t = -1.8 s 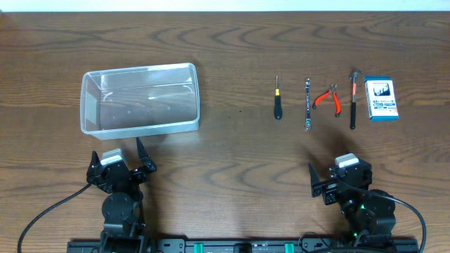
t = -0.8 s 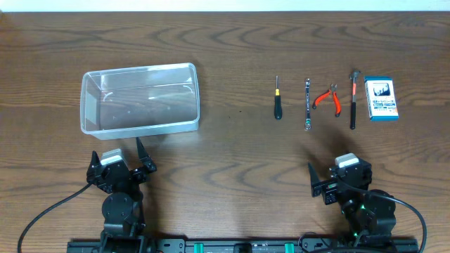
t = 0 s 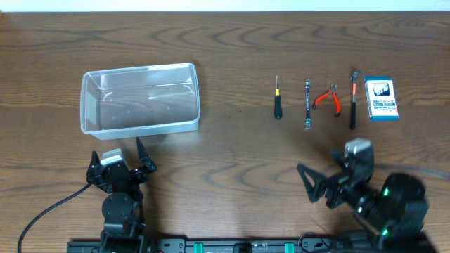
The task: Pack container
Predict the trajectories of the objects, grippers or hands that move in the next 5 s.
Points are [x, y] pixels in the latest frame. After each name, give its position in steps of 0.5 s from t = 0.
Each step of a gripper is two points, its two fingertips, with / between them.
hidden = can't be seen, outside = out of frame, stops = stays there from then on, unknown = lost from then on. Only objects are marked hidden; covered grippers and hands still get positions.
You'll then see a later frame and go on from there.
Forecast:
clear plastic container: [140, 100] [140, 100] [140, 100] [140, 100] [141, 101] [151, 109] [178, 114] [196, 107] [201, 106] stops
robot's right gripper: [300, 164]/[330, 151] [261, 102]/[293, 85] [216, 94]/[248, 78] [196, 95]/[222, 88] [190, 110]/[211, 104] [201, 113]/[209, 111] [235, 120]/[238, 120] [253, 120]/[256, 120] [254, 119]/[268, 119] [299, 61]/[333, 63] [371, 68]/[408, 80]

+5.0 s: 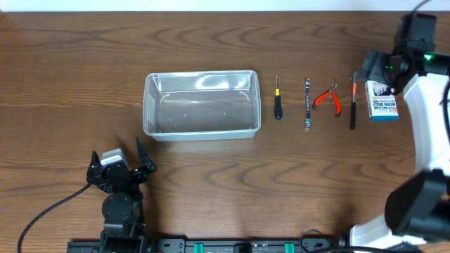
blue and white box: [381, 98] [381, 98] [381, 99] [368, 98] [306, 91] [244, 84] [226, 88] [236, 98] [236, 99] [237, 104] [238, 107]
robot's right gripper: [371, 68]/[408, 80] [367, 89]/[400, 92] [366, 100]/[397, 103] [369, 103]/[391, 106] [369, 74]/[393, 79] [239, 71]/[265, 68] [217, 92]/[241, 92] [227, 100]/[250, 100] [224, 86]/[251, 86] [246, 76]/[277, 77] [350, 63]/[380, 71]

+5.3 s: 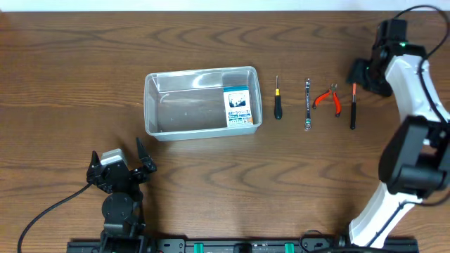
small hammer with black and orange handle: [354, 99] [354, 99] [307, 97] [261, 94] [215, 92] [196, 89] [193, 89] [203, 93] [208, 93] stops
robot's right gripper: [351, 81]/[374, 89] [342, 90]/[360, 96] [349, 96]/[352, 97] [338, 54]/[339, 54] [209, 93]/[209, 93] [186, 89]/[186, 88] [185, 90]/[185, 89] [185, 97]/[187, 83] [249, 65]/[257, 53] [338, 83]/[349, 85] [334, 106]/[343, 108]

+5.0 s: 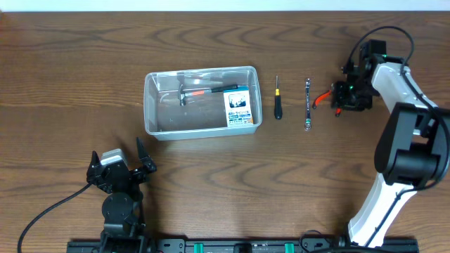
red-handled pliers: [328, 100] [329, 100] [304, 89] [236, 65] [194, 104] [176, 119] stops
robot's right gripper: [334, 105]/[343, 107] [339, 106]/[343, 107] [337, 94]/[339, 94] [232, 68]/[233, 67] [198, 96]/[198, 95] [190, 115]/[193, 100] [297, 52]/[309, 46] [309, 101]/[317, 101] [306, 111]/[315, 112] [306, 111]/[313, 112] [308, 109]/[308, 109]

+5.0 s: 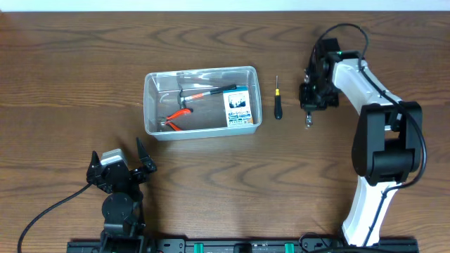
silver wrench: [308, 101] hidden [195, 115] stops
black and yellow screwdriver: [278, 98] [278, 98] [278, 98] [278, 98] [278, 98] [278, 98] [278, 98] [279, 94] [198, 66] [188, 103] [188, 102]
robot's right gripper: [307, 106]/[307, 106] [212, 82]/[213, 82] [206, 111]/[206, 110] [214, 93]/[223, 76] [299, 70]/[314, 69] [274, 101]/[287, 101] [275, 106]/[284, 106] [277, 99]/[280, 99] [205, 79]/[207, 76] [193, 105]/[193, 100] [195, 103]/[204, 70]

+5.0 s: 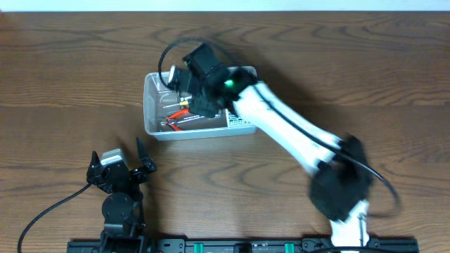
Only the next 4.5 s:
robot's right gripper: [195, 103]/[204, 70] [227, 86]/[255, 41] [240, 114]/[265, 68] [331, 67]/[379, 37] [337, 131]/[383, 111] [318, 166]/[354, 153] [313, 168]/[348, 158] stops

